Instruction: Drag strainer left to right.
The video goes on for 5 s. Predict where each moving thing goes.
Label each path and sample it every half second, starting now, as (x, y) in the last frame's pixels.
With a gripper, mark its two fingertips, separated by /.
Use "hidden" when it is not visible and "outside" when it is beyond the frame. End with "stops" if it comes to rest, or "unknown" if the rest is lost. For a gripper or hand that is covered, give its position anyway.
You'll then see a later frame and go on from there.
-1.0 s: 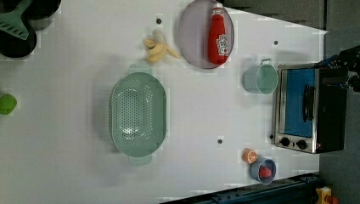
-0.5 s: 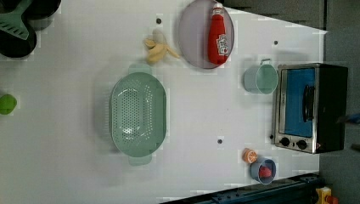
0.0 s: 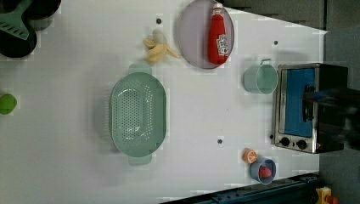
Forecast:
green oval strainer: (139, 114) (139, 114) (139, 114) (139, 114) (141, 114) (146, 114) (151, 114) (171, 110) (193, 106) (211, 104) (225, 105)
black robot gripper: (303, 96)/(321, 134) (200, 109)/(218, 140) (167, 103)/(177, 135) (145, 104)/(152, 133) (146, 104)/(150, 131) (147, 101)/(150, 128) (155, 100)/(158, 127) (176, 97)/(179, 123) (197, 94)/(199, 119) (214, 94)/(216, 117) (227, 95)/(230, 117)

